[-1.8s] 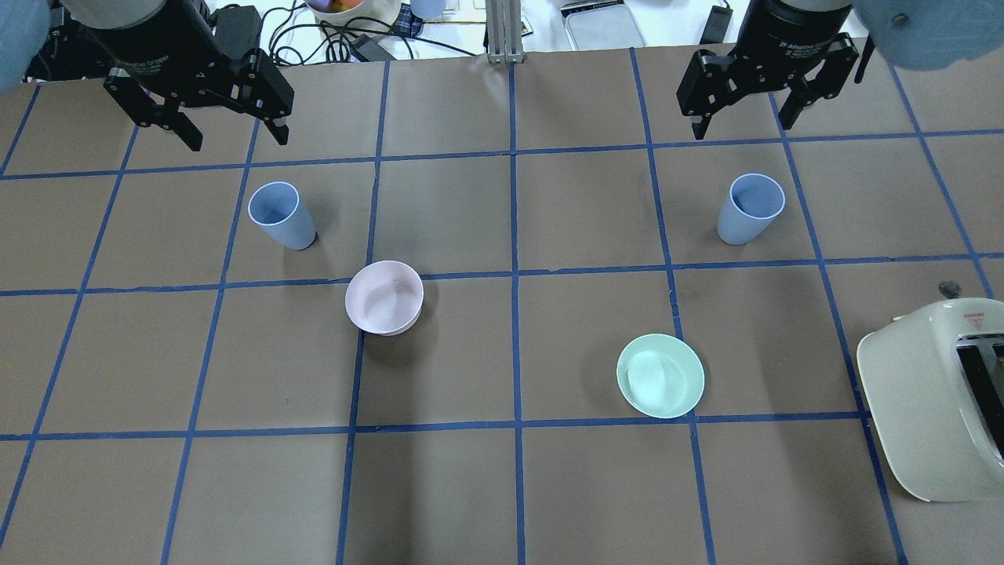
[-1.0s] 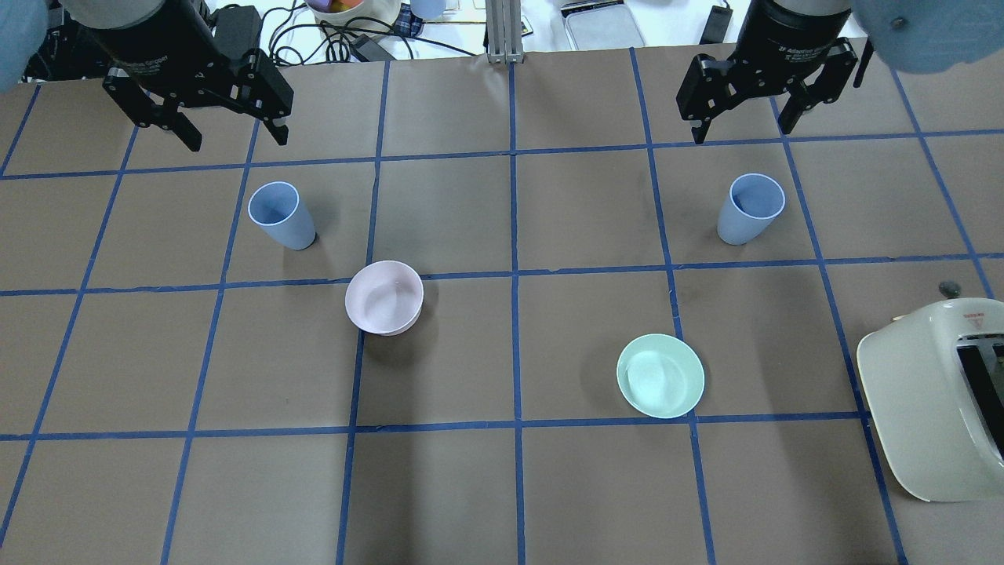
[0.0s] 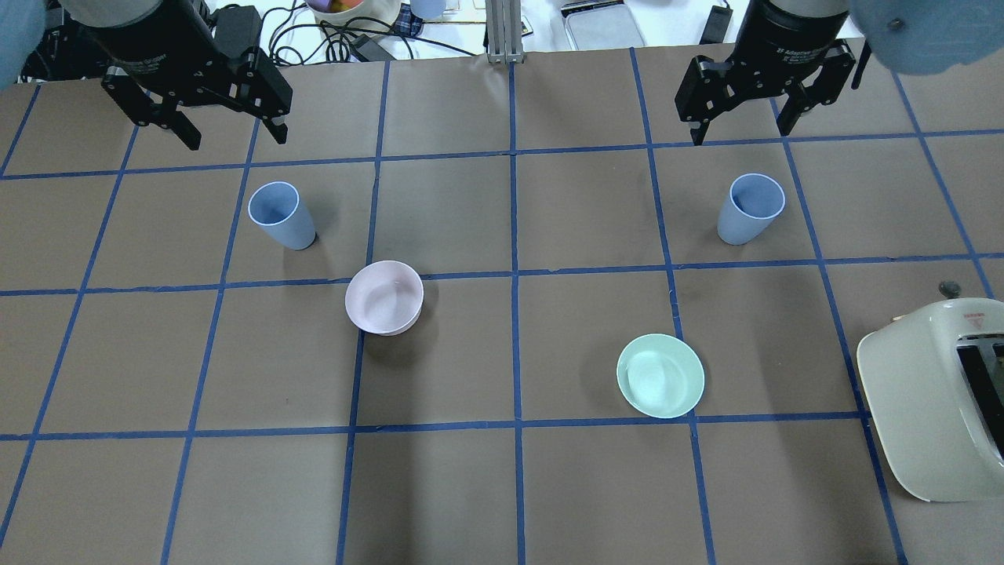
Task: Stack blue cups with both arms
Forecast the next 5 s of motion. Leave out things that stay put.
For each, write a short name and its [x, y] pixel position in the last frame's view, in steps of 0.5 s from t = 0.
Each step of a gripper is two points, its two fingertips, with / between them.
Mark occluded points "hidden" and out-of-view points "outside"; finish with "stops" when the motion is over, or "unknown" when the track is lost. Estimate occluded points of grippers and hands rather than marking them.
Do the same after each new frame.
blue cup: [282, 215] [282, 215] [282, 215] [282, 215] [282, 215] [282, 215] [282, 215] [300, 203] [353, 180] [448, 180] [501, 216]
robot's left gripper: [202, 144]/[281, 138] [202, 145]/[281, 138] [199, 143]/[278, 137] [205, 129]/[279, 122] [250, 132]/[310, 126] [275, 191]/[330, 185] [290, 208]/[320, 205] [309, 193]/[312, 192] [372, 168]/[374, 167] [471, 168]/[474, 167] [531, 205]/[534, 204]
robot's right gripper: [698, 139]/[777, 130] [698, 139]/[777, 130] [697, 140]/[776, 131] [698, 141]/[777, 132] [697, 151]/[775, 143] [704, 166]/[779, 159] [736, 162]/[808, 161] [747, 184]/[812, 186] [751, 197]/[811, 201] [746, 206]/[800, 210] [762, 209]/[771, 209]

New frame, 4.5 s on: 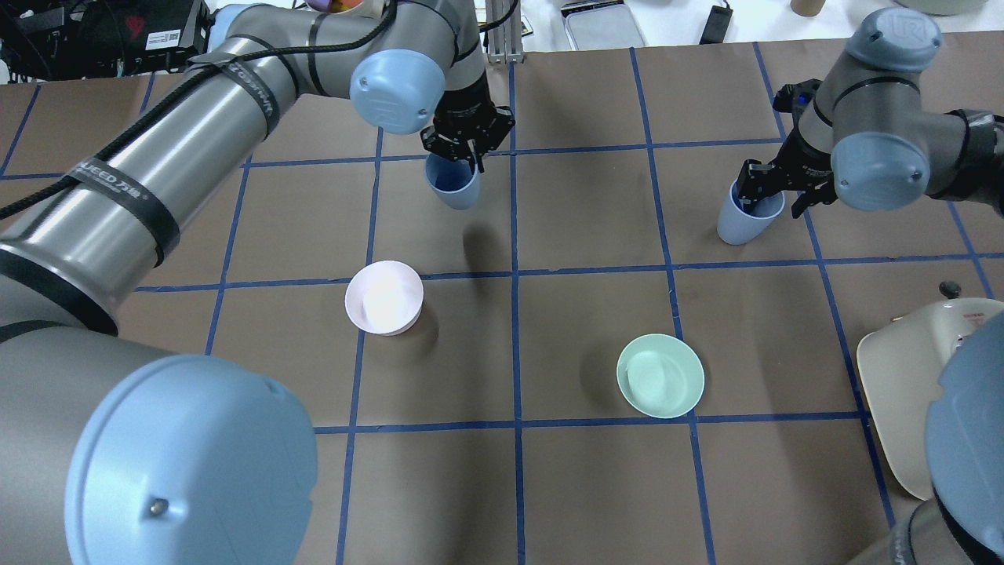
blue cup: [453, 180] [504, 218] [512, 238] stops
blue cup: [750, 209] [747, 206] [753, 189] [733, 175] [679, 163] [619, 165] [574, 176] [530, 187] [516, 197] [516, 207] [516, 212]
robot's left gripper: [476, 170]/[479, 169] [532, 207]/[535, 206] [534, 229]/[537, 228] [507, 212]/[539, 203] [385, 144]/[450, 131] [297, 130]/[374, 120] [267, 155]/[345, 146] [257, 161]/[336, 153] stops
robot's right gripper: [746, 206]/[797, 210] [764, 208]/[770, 208] [773, 189]/[776, 189] [756, 174]/[759, 174] [708, 161]/[711, 161] [594, 183]/[597, 184] [545, 182]/[548, 183] [544, 190]/[547, 191] [541, 199]/[544, 199] [536, 210]/[540, 211] [546, 179]/[586, 185]

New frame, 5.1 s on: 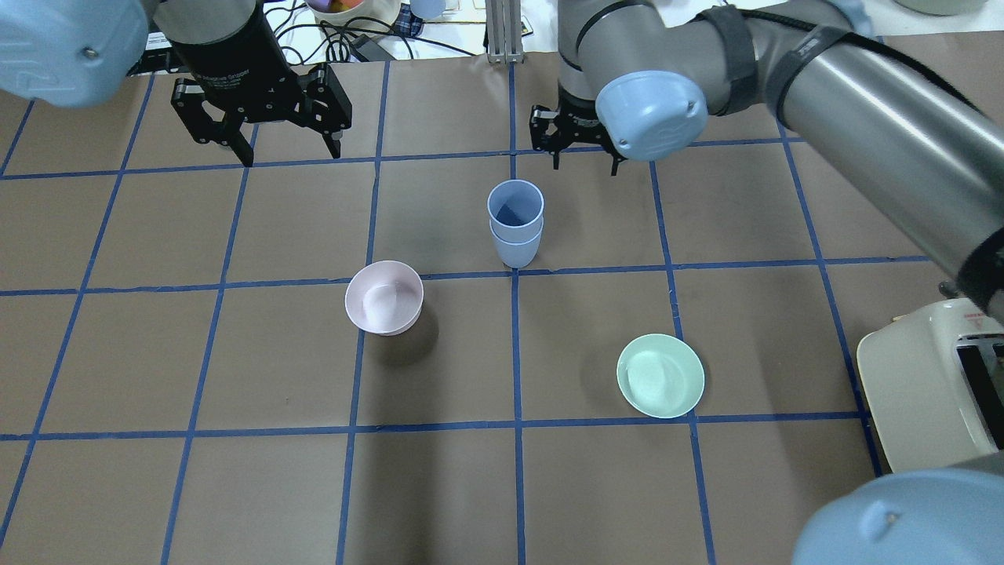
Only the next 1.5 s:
robot's right gripper: [564, 164]/[613, 170] [669, 143]/[742, 146] [690, 170]/[772, 166] [708, 162]/[790, 153]

